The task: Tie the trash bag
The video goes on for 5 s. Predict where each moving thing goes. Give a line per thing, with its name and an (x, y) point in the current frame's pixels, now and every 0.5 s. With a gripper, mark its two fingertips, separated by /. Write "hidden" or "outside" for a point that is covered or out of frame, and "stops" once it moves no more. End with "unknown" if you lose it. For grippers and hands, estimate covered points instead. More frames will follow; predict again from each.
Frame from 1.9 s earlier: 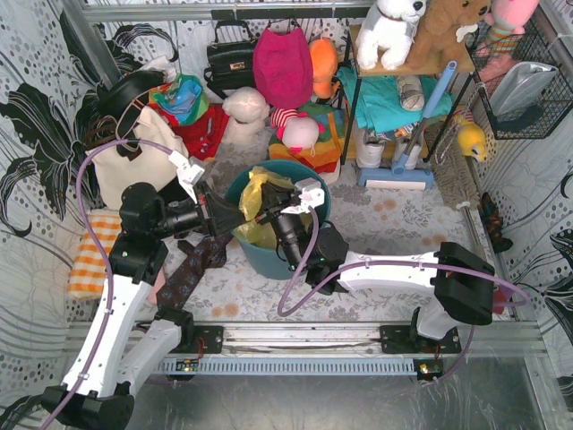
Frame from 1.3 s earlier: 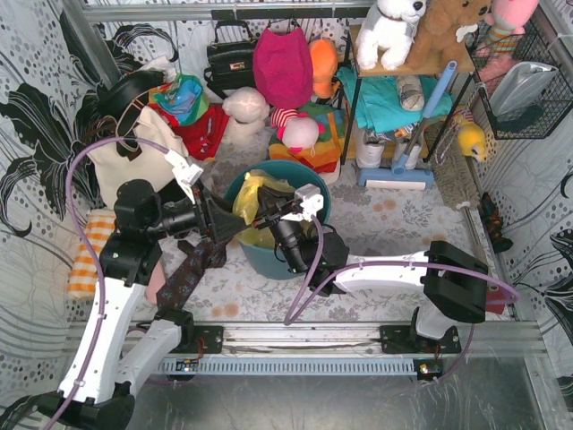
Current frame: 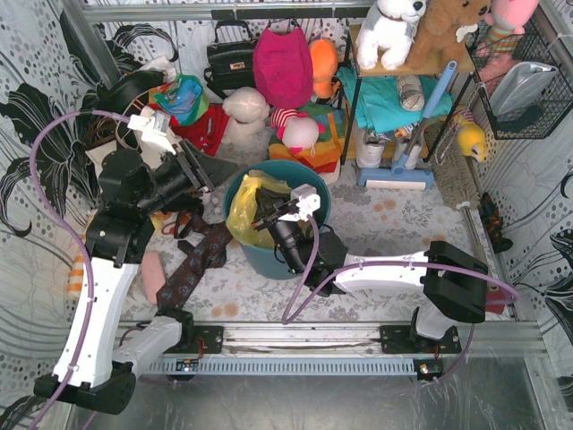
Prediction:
yellow trash bag: (264, 212) (264, 212) (264, 212) (264, 211) (264, 211) (264, 211) (264, 211) (265, 211) (268, 212) (272, 214) (276, 214)
robot's left gripper: (230, 168)/(240, 166) (245, 174)/(255, 173) (245, 172)/(253, 171) (251, 174)/(253, 174) (253, 173)/(253, 173) (253, 173)/(253, 173) (253, 173)/(253, 173) (253, 173)/(253, 173) (252, 171)/(252, 171) (249, 169)/(249, 169) (242, 172)/(242, 172)
robot's right gripper: (247, 181)/(247, 181) (246, 181)/(246, 181) (246, 181)/(246, 181) (245, 181)/(245, 181) (244, 185)/(249, 182) (258, 192)/(264, 189) (237, 209)/(255, 201) (238, 207)/(239, 206) (267, 214)/(267, 214) (298, 220)/(298, 220) (319, 221)/(319, 221)

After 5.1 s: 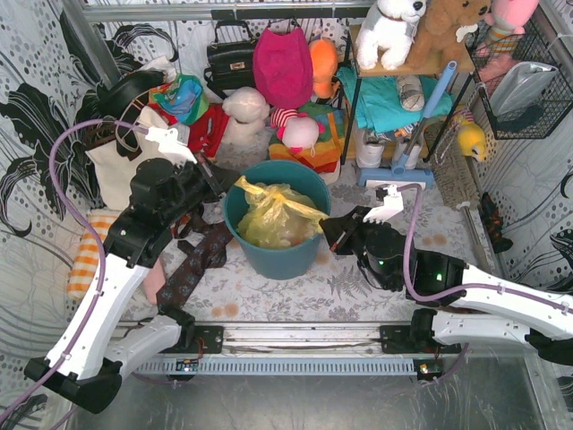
robot's left gripper: (238, 173)/(238, 173) (220, 172)/(220, 172) (215, 176)/(221, 174) (213, 174)/(232, 170) (204, 184)/(226, 182) (202, 175)/(226, 172) (219, 180)/(233, 179) (221, 195)/(239, 194) (222, 192)/(241, 190) (226, 192)/(241, 192) (231, 186)/(231, 186)
robot's right gripper: (321, 221)/(321, 221) (331, 222)/(331, 222) (330, 222)/(331, 222) (318, 220)/(331, 220) (316, 221)/(334, 220) (320, 221)/(332, 219) (324, 220)/(330, 219) (324, 219)/(330, 218) stops

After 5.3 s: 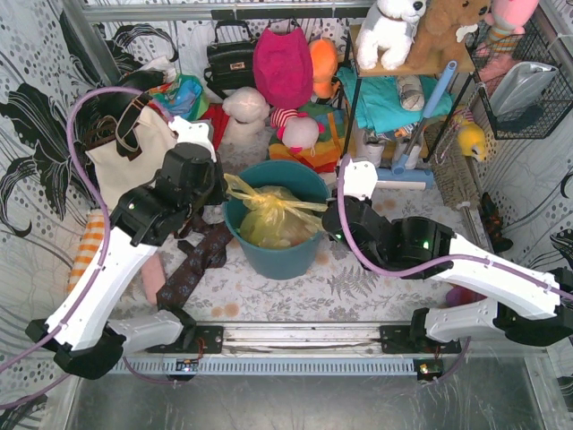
yellow trash bag: (277, 215) (276, 215) (276, 215) (276, 216) (277, 216) (277, 216) (277, 216) (278, 216) (277, 216) (266, 223) (260, 215)
teal plastic bin: (277, 219) (277, 219) (277, 219) (277, 219) (277, 219) (277, 219) (277, 219) (277, 219) (277, 219) (260, 226) (256, 224)
robot's left gripper: (225, 184)/(225, 184) (216, 184)/(216, 184) (208, 183)/(224, 183) (222, 176)/(239, 177) (219, 185)/(235, 188) (232, 190)/(232, 190) (231, 192)/(231, 192) (230, 192)/(230, 192) (231, 194)/(231, 194) (229, 191)/(229, 191) (213, 185)/(213, 185)
robot's right gripper: (331, 210)/(331, 210) (337, 207)/(337, 207) (312, 215)/(322, 212) (310, 223)/(327, 218) (312, 225)/(329, 219) (311, 229)/(336, 223) (316, 223)/(341, 220) (319, 212)/(343, 211) (315, 227)/(324, 227) (321, 219)/(322, 218) (313, 192)/(313, 192)

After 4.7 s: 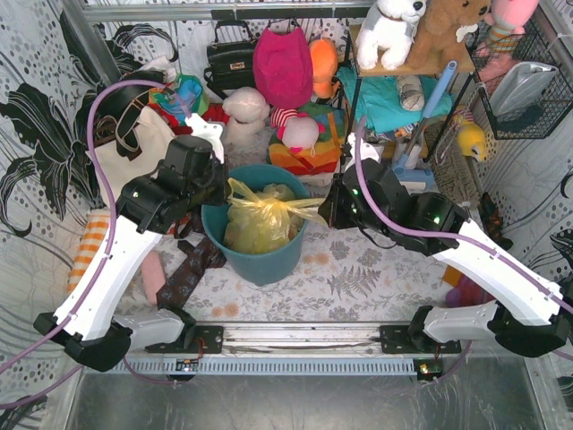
yellow trash bag: (264, 217) (257, 213) (257, 215) (257, 216) (258, 218) (258, 218) (258, 217) (257, 212) (256, 207) (257, 209) (259, 213)
robot's left gripper: (228, 189)/(228, 189) (197, 183)/(197, 183) (188, 193)/(188, 193) (187, 204)/(187, 204) (184, 204)/(184, 204) (185, 199)/(185, 199) (222, 180)/(222, 180) (238, 155)/(238, 155) (239, 137)/(239, 137) (236, 146)/(236, 146) (229, 164)/(236, 164)
robot's right gripper: (319, 210)/(319, 210) (306, 184)/(306, 184) (316, 183)/(316, 183) (324, 196)/(324, 196) (327, 199)/(327, 199) (326, 198)/(326, 198) (280, 183)/(280, 183) (251, 154)/(251, 154) (248, 143)/(248, 143) (250, 154)/(250, 154) (253, 172)/(259, 169)

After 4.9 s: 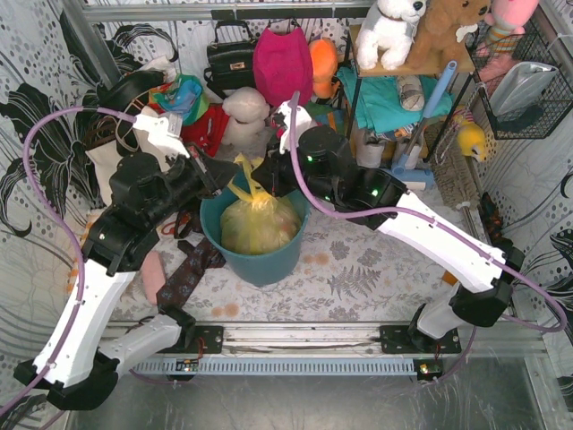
robot's left gripper: (237, 166)/(237, 166) (209, 155)/(226, 155) (159, 165)/(192, 154) (138, 188)/(168, 169) (145, 233)/(168, 212) (161, 222)/(186, 206) (179, 208)/(208, 202) (182, 204)/(211, 199) stops
robot's right gripper: (253, 173)/(254, 173) (260, 165)/(270, 161) (306, 135)/(329, 129) (382, 175)/(415, 180) (399, 216)/(430, 221) (396, 211)/(426, 213) (394, 205)/(424, 206) (390, 211)/(419, 210) stops

